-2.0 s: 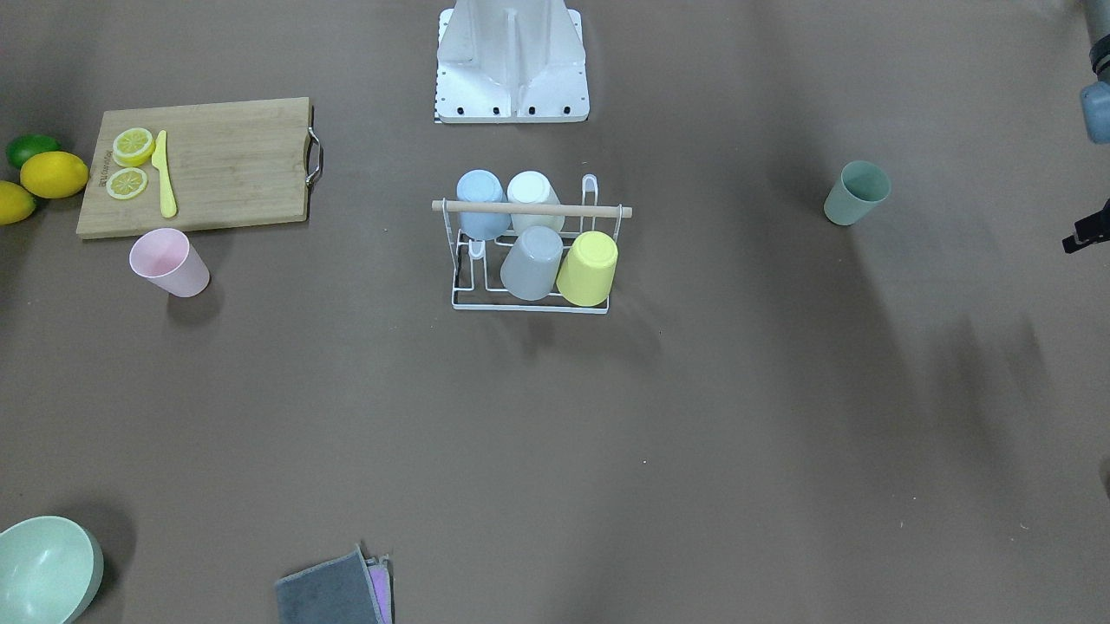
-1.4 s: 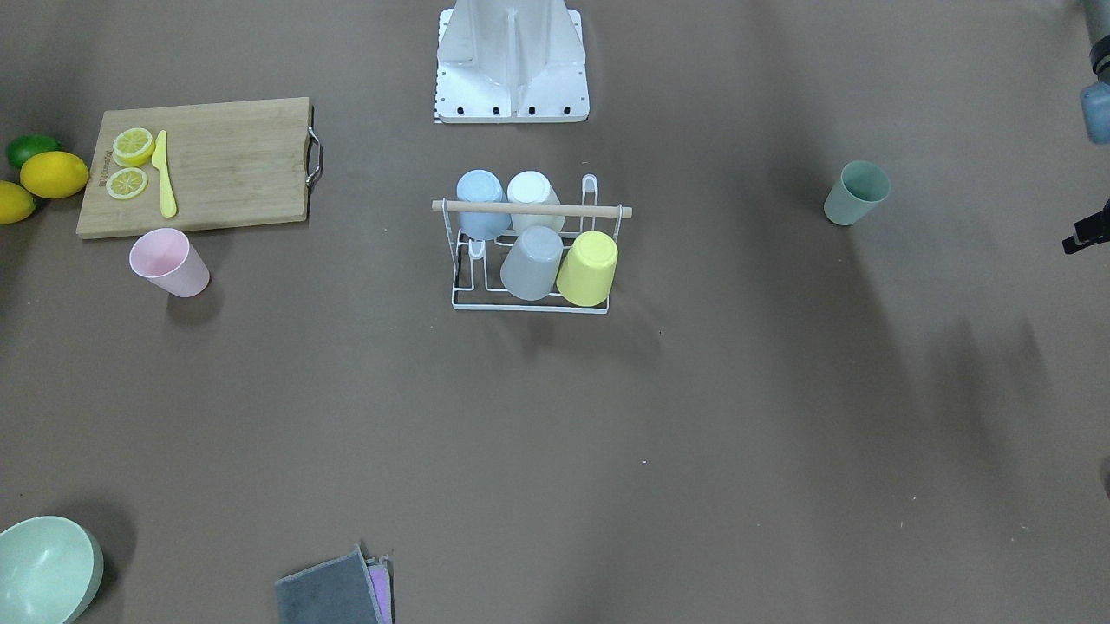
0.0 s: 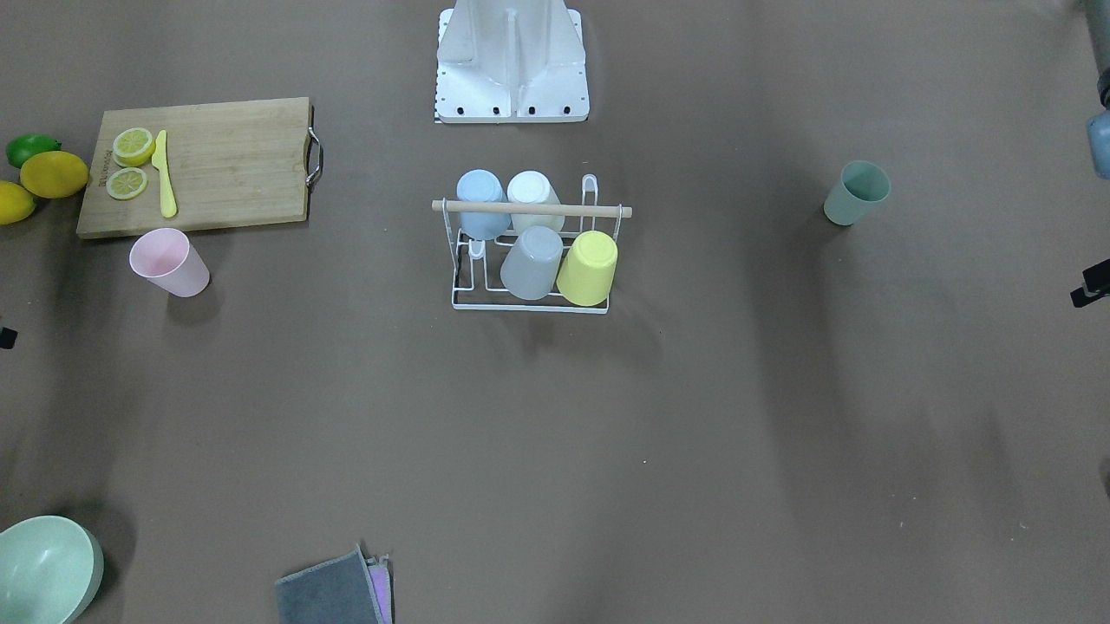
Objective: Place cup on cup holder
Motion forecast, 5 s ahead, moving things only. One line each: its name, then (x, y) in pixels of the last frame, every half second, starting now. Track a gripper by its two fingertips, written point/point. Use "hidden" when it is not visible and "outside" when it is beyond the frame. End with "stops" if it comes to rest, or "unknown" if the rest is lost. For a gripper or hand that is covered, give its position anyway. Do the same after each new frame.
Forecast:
robot's left gripper: outside/(1075, 301) outside/(1085, 368) outside/(1071, 399) (1077, 361)/(1004, 378) (998, 339)/(927, 352) (961, 322)/(890, 321) (941, 298)/(872, 288) (905, 273)/(840, 261) (888, 257)/(827, 243) (885, 246)/(826, 230) (872, 234)/(815, 217)
robot's right gripper: outside (94, 351)/(30, 352) (134, 346)/(68, 344) (137, 341)/(72, 336) (133, 323)/(69, 318) (170, 321)/(110, 316) (192, 321)/(132, 318) (193, 311)/(132, 308) (199, 298)/(139, 296) (208, 284)/(149, 284) (202, 274)/(146, 275)

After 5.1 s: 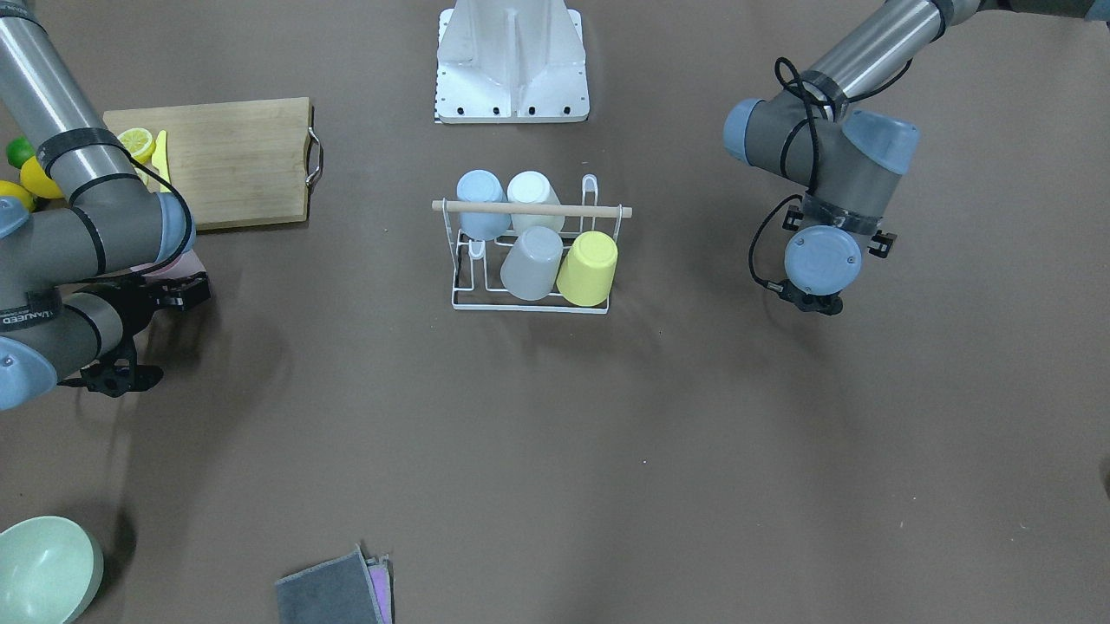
pink cup: (168, 262) (168, 262) (168, 262) (158, 267) (143, 273) (128, 280) (94, 299) (91, 297) (85, 290) (75, 279) (66, 268)
robot's left gripper: (869, 232)/(812, 215) (866, 224)/(811, 206) (870, 219)/(816, 201) (872, 213)/(818, 195) (873, 209)/(820, 192) (865, 202)/(822, 189) (864, 201)/(824, 189) (875, 208)/(834, 197) (915, 234)/(867, 226) (952, 283)/(899, 277) (970, 334)/(914, 332)
robot's right gripper: (202, 273)/(146, 275) (205, 272)/(150, 272) (207, 269)/(157, 268) (208, 265)/(166, 264) (208, 268)/(166, 267) (177, 290)/(136, 291) (132, 311)/(92, 315) (131, 306)/(97, 315) (134, 293)/(111, 311) (109, 266)/(106, 296) (76, 250)/(98, 297)

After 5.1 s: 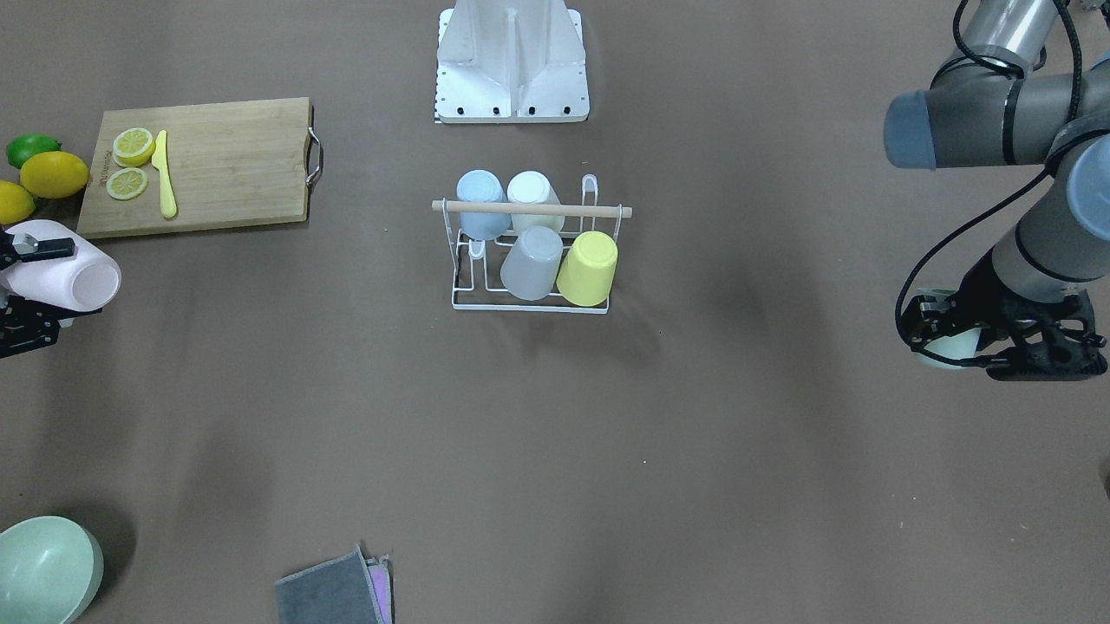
pink cup: (64, 265) (87, 258) (134, 253) (185, 249) (243, 243) (318, 233) (391, 223) (413, 219) (434, 215) (451, 209) (461, 207)
mint green cup: (949, 331) (959, 359) (933, 341) (901, 317) (846, 278) (739, 207) (634, 139) (622, 147) (614, 155) (614, 162) (605, 166)
robot's left gripper: (970, 344)/(914, 344) (984, 384)/(927, 383) (1003, 398)/(944, 389) (945, 367)/(889, 339) (869, 292)/(816, 247) (738, 220)/(688, 172) (663, 163)/(617, 116) (638, 159)/(595, 118) (638, 178)/(597, 141) (631, 186)/(591, 151) (620, 188)/(580, 154)
robot's right gripper: (72, 244)/(98, 296) (98, 214)/(137, 277) (119, 197)/(162, 266) (171, 193)/(209, 261) (252, 189)/(289, 250) (335, 184)/(373, 238) (379, 176)/(415, 227) (398, 171)/(430, 219) (429, 167)/(459, 211) (452, 160)/(482, 202) (459, 162)/(488, 203)

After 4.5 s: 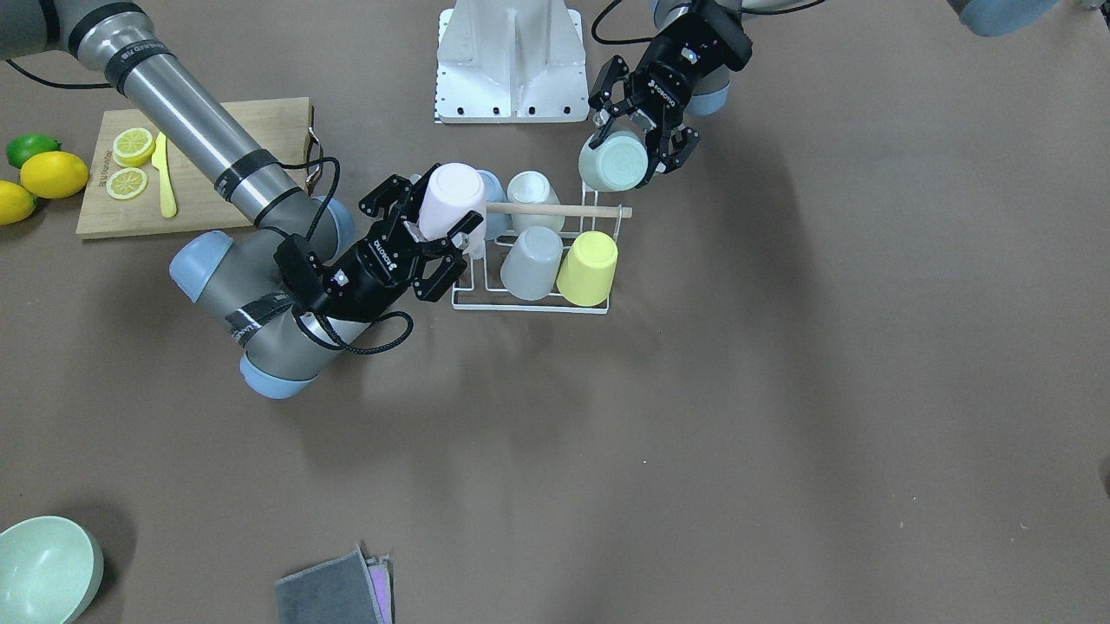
pink cup: (453, 208) (462, 207) (470, 216) (477, 250) stops
mint green cup: (614, 163) (604, 166) (598, 171) (601, 179) (604, 185) (609, 189) (608, 199) (604, 210) stops
robot's left gripper: (630, 186)/(590, 151) (619, 189)/(579, 155) (621, 194)/(581, 161) (624, 203)/(585, 170) (627, 209)/(588, 179) (632, 213)/(593, 183) (645, 212)/(593, 171) (660, 209)/(603, 166) (709, 236)/(641, 200) (750, 331)/(678, 315) (829, 394)/(757, 376)
robot's right gripper: (453, 160)/(483, 201) (459, 163)/(488, 203) (462, 164)/(491, 204) (451, 161)/(491, 217) (405, 179)/(442, 241) (315, 209)/(355, 285) (257, 221)/(309, 303) (266, 227)/(317, 305) (248, 233)/(293, 309) (193, 187)/(226, 255) (143, 145)/(161, 203)

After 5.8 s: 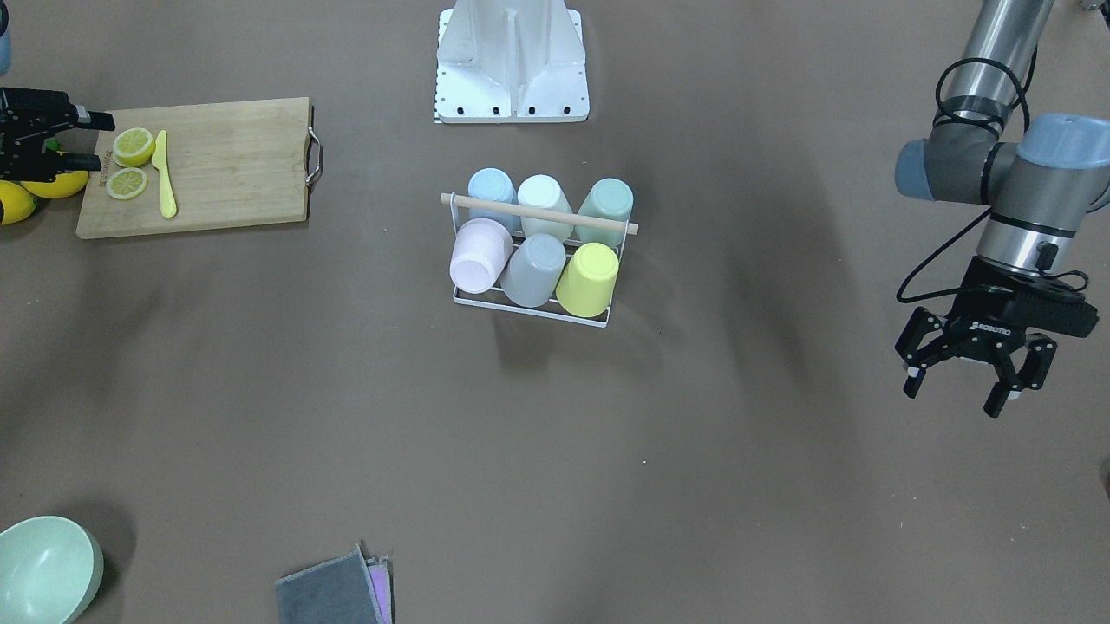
robot's left gripper: (986, 416)/(910, 397) (1057, 403)/(982, 391) outside/(1045, 373) outside/(1069, 324) outside/(1064, 275) outside/(1065, 258) outside/(1057, 257) outside/(1057, 255) outside/(1062, 247) outside/(1064, 244) outside/(1078, 250)
robot's right gripper: (111, 119)/(99, 157) (87, 118)/(60, 144) (54, 135)/(4, 141) outside outside outside outside outside stops

